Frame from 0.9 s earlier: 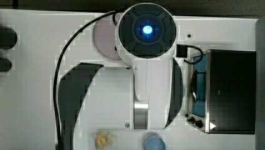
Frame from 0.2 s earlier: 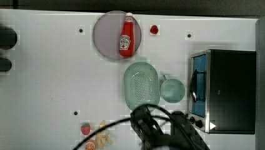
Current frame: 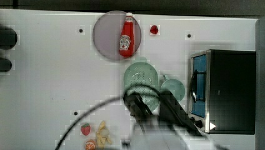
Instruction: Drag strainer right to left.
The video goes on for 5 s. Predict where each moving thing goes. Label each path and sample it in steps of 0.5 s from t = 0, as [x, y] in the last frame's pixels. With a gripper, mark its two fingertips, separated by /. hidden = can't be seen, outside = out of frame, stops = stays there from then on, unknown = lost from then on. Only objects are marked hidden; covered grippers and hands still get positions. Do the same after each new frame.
green oval strainer: [142, 87] [142, 87] [142, 87] [142, 87] [139, 89] [132, 86] [119, 86] [104, 86] [90, 86] [75, 87] [58, 86]
gripper: [156, 127]/[136, 99] [143, 110]/[134, 90] [138, 102]/[135, 84] [138, 95]/[136, 78] [130, 100]/[128, 84] [123, 97]/[122, 81] [109, 98]/[109, 82] [91, 100]/[91, 83] [77, 100]/[77, 84] [65, 98]/[65, 81] [57, 98]/[58, 81]

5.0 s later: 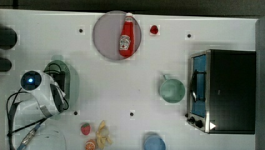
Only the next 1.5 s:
gripper: [56, 98]/[57, 81] [47, 93]/[48, 76] [55, 104]/[53, 88] [58, 75]/[46, 52]

